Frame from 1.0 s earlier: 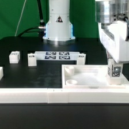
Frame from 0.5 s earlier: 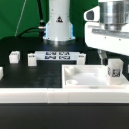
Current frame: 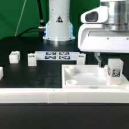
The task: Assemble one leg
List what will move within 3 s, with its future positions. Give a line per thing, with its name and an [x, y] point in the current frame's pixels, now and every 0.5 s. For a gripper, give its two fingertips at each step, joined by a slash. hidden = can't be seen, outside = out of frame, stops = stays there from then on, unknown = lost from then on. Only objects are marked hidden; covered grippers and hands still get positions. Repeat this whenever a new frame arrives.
gripper: [105, 67]/outside [106, 68]/[127, 67] [110, 68]/[121, 68] [109, 67]/[120, 68] [111, 66]/[119, 69] [115, 66]/[117, 70] [116, 65]/[117, 71]

